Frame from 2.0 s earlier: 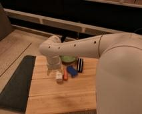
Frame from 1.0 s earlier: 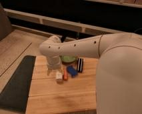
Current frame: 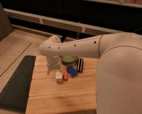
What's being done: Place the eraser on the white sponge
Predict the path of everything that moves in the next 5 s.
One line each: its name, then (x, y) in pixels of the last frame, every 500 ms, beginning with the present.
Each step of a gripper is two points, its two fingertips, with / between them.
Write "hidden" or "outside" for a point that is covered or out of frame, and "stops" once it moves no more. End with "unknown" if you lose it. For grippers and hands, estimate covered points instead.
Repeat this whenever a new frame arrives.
robot's right gripper: (49, 75)/(63, 73) (55, 72)/(69, 71) (75, 69)/(89, 69) (81, 68)/(95, 69) (85, 69)/(98, 69) (85, 64)/(95, 63) (84, 62)/(94, 60) (82, 62)/(91, 59) (80, 65)/(89, 62) (75, 65)/(84, 62) (73, 66)/(82, 63)

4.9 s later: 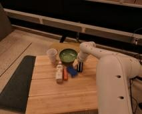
black and white striped eraser: (80, 65) (80, 65) (80, 65) (82, 64) (85, 61) (81, 60) (75, 64) (72, 68) (71, 69) (70, 70) (71, 71)
robot's right gripper: (73, 66)/(81, 63) (75, 66)/(83, 63) (76, 67)/(83, 64) (79, 65)/(81, 65) (85, 62)/(86, 61) (84, 60)/(85, 60) (73, 65)/(73, 64) (72, 68)/(73, 68) (71, 69)/(72, 68) (70, 70)/(71, 70) (70, 72)/(71, 71)

